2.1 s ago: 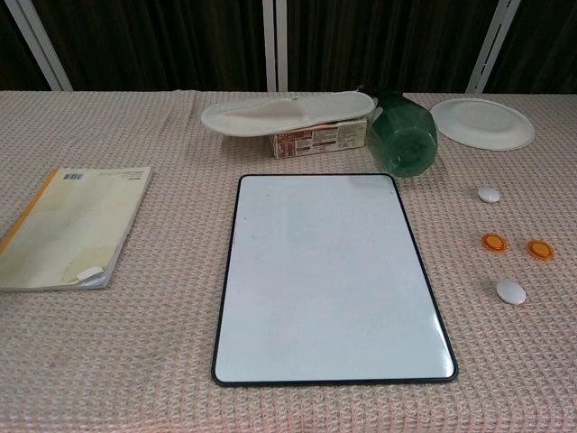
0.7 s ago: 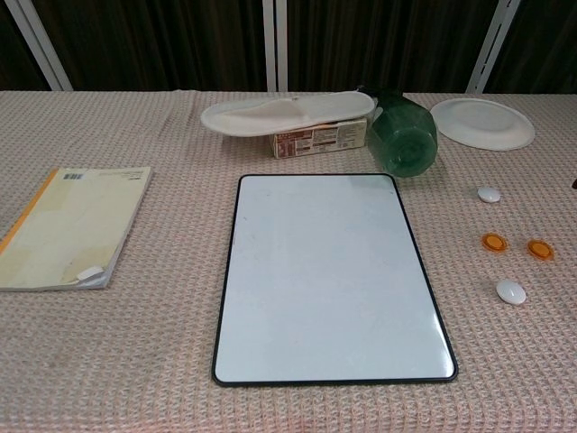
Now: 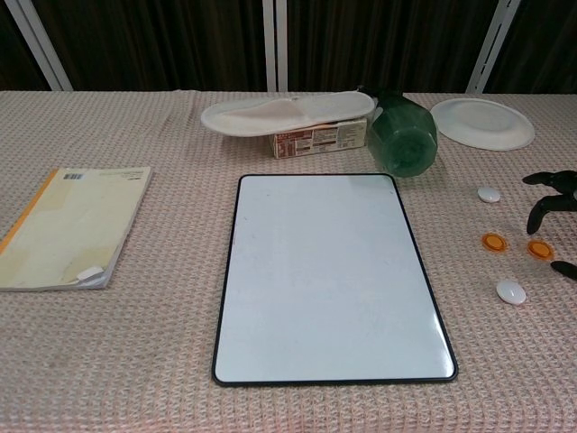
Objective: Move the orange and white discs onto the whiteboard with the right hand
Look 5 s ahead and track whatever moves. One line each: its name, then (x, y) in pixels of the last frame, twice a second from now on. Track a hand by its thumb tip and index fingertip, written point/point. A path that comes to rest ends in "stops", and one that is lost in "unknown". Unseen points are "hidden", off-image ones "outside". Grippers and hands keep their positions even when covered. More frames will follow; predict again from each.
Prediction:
orange disc: (540, 250) (538, 248) (508, 218) (364, 215) (311, 237) (308, 244) stops
orange disc: (494, 242) (494, 242) (494, 242) hidden hidden hidden (494, 242) (494, 242) (494, 242) (476, 233) (420, 223)
right robot hand: (553, 264)/(531, 232) (542, 261)/(527, 237) (512, 233)/(498, 207) (370, 229)/(352, 206) (320, 251)/(290, 221) (354, 248)/(309, 199) (444, 238)/(401, 183) (517, 253)/(490, 216) (503, 255)/(484, 229) (483, 247)/(465, 224) (427, 238)/(409, 213)

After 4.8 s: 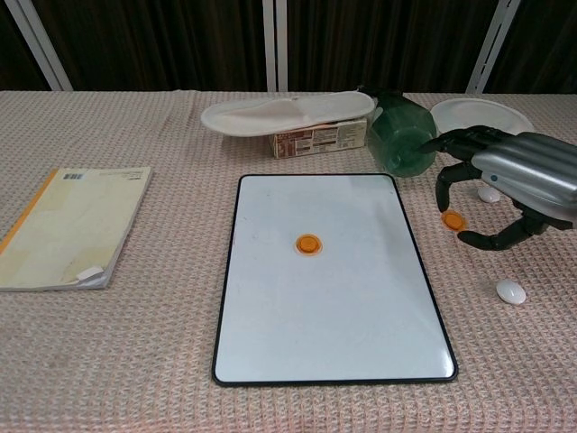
orange disc: (453, 220) (369, 227) (354, 236) (342, 240) (336, 242) stops
right robot hand: (460, 235)/(444, 210) (377, 241)/(358, 217) (361, 248)/(343, 226) (349, 252)/(331, 232) (344, 252)/(325, 236) (341, 253)/(322, 236) (343, 254)/(322, 236) (345, 257)/(314, 227) (350, 253)/(298, 199) (490, 258)/(432, 193) (554, 298)/(508, 241)

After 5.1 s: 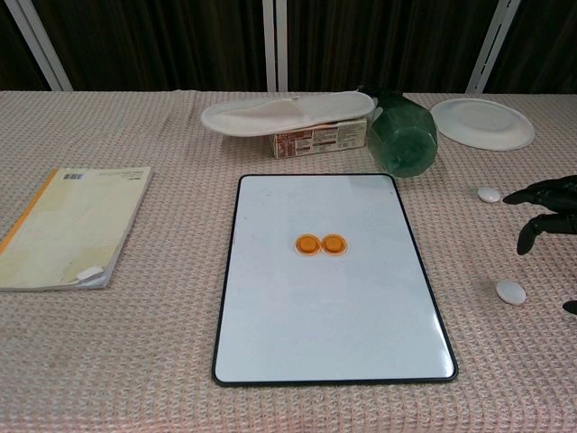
white disc: (510, 291) (510, 291) (510, 291) (511, 290) (446, 266) (334, 274) (314, 277) stops
right robot hand: (564, 307)/(521, 253) (536, 309)/(506, 272) (521, 308)/(493, 277) (521, 303)/(501, 278) (457, 279)/(435, 254) (346, 284)/(323, 263) (328, 287)/(298, 264) (349, 261)/(309, 231) (433, 202)/(400, 167) (505, 184)/(483, 151) (497, 200)/(478, 171)

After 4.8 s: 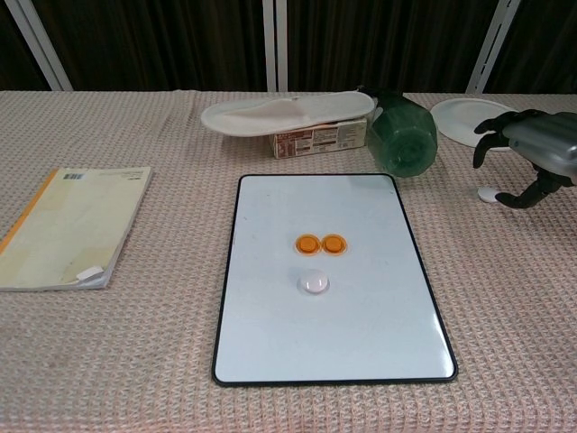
white disc: (489, 194) (489, 194) (489, 195) (490, 187) (457, 184) (388, 249) (354, 276) (344, 279) stops
right robot hand: (497, 197)/(476, 166) (497, 205)/(481, 180) (494, 208)/(482, 187) (491, 199)/(482, 179) (460, 199)/(446, 175) (393, 264)/(374, 240) (359, 290)/(340, 268) (349, 293)/(330, 274) (346, 293)/(326, 277) (348, 296)/(327, 279) (349, 298)/(327, 279)

